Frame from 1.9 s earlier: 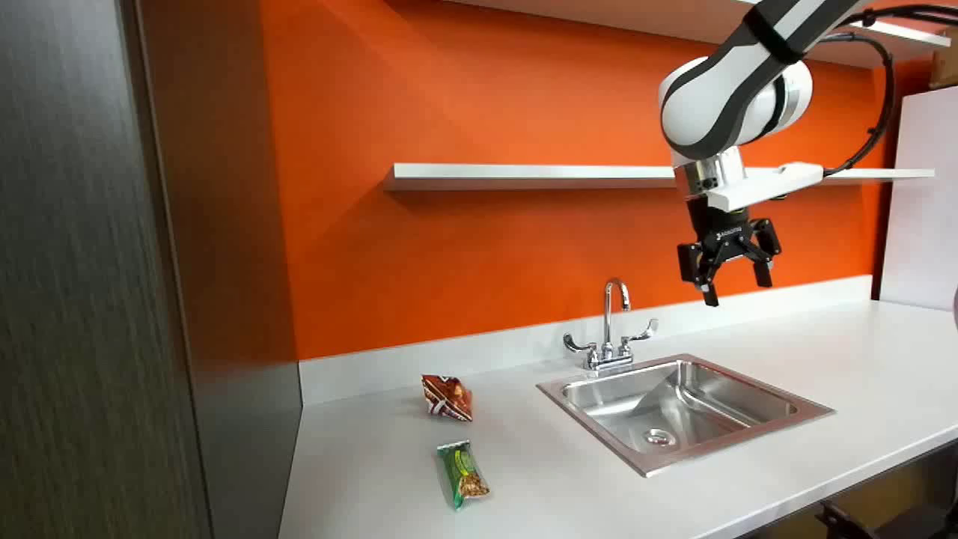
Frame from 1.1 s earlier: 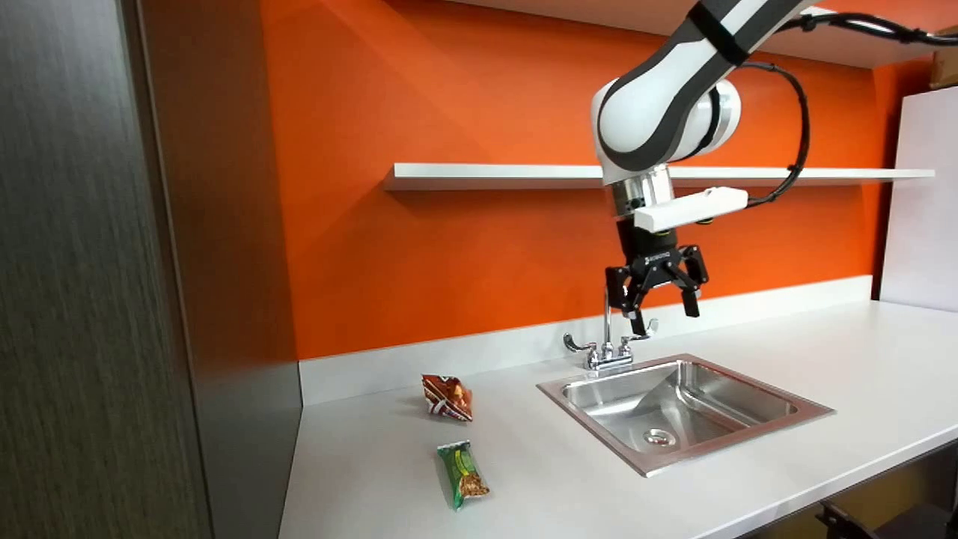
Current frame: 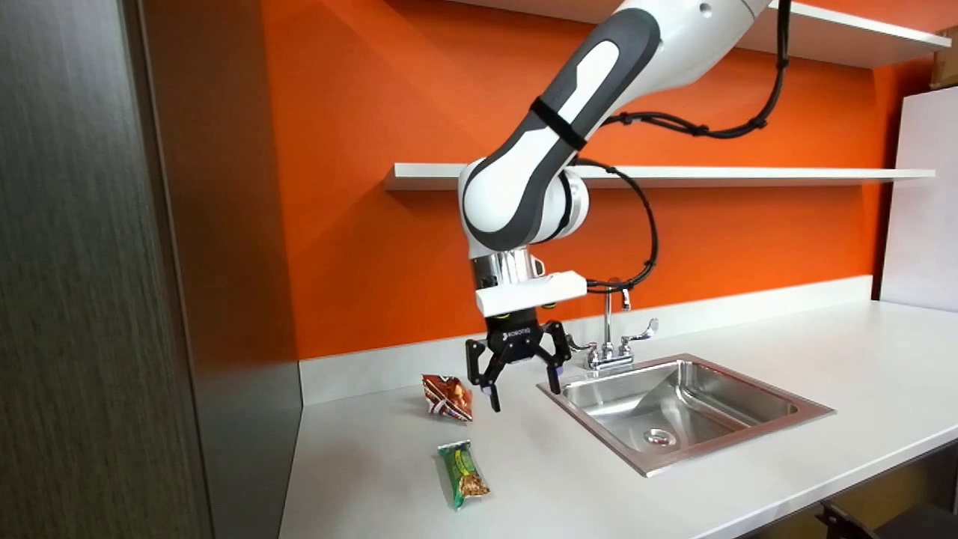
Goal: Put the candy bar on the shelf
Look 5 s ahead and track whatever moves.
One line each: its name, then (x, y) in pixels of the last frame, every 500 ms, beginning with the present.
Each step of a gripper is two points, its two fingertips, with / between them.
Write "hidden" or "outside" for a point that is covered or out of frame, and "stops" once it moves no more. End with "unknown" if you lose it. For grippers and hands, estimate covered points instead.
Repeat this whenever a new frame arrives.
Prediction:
gripper: (554, 390)/(501, 407) (516, 420)/(462, 436) (498, 438)/(444, 451) (492, 445)/(439, 458) (490, 452)/(437, 466) (496, 449)/(445, 462) (496, 447)/(446, 460) (495, 452)/(444, 466) (486, 464)/(454, 473) stops

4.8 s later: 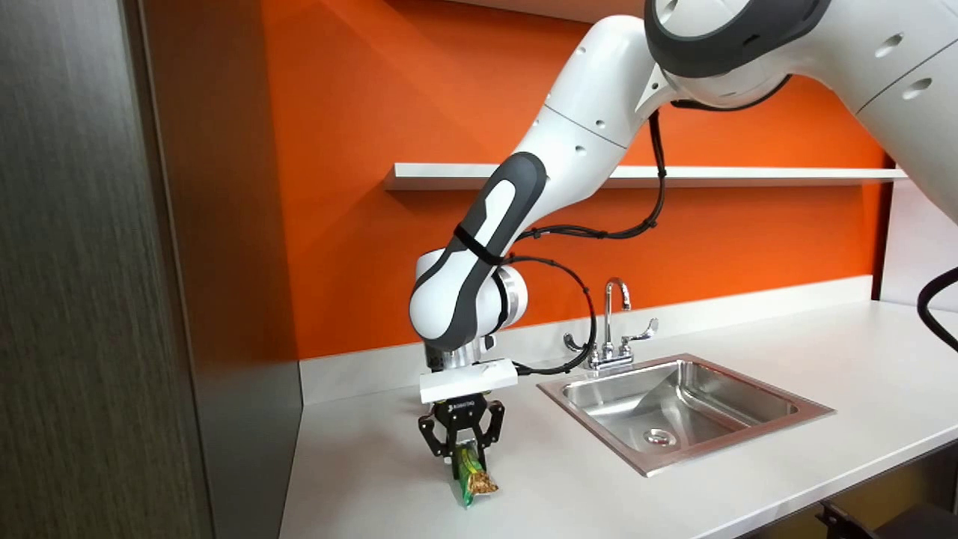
green candy bar: (473, 473) (477, 456) (515, 425) (555, 389) (586, 334) (592, 264) (574, 191) (553, 146) (534, 135) (514, 146) (508, 142)
gripper: (481, 467)/(458, 474) (487, 453)/(464, 459) (518, 425)/(496, 431) (564, 389)/(542, 395) (601, 336)/(578, 340) (604, 263)/(581, 266) (585, 189)/(561, 190) (563, 138)/(539, 137) (543, 134)/(522, 135) (525, 149)/(505, 150) (519, 143)/(500, 145)

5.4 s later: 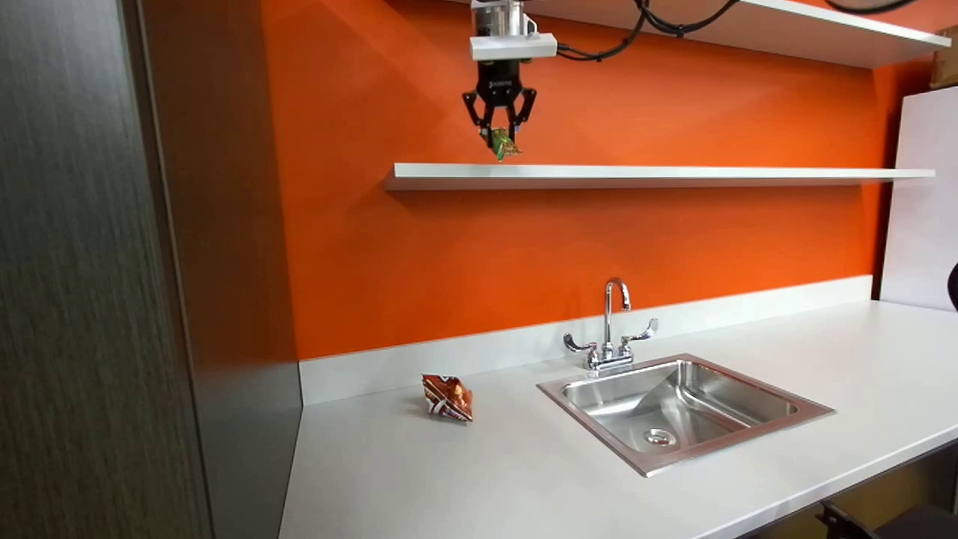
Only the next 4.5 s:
gripper: (511, 144)/(492, 146) (499, 147)/(480, 149) (500, 155)/(478, 158) (512, 155)/(472, 160) (515, 147)/(475, 153) (524, 134)/(483, 140) (548, 123)/(504, 130) (582, 142)/(537, 148) (625, 201)/(583, 211) (674, 280)/(633, 297)

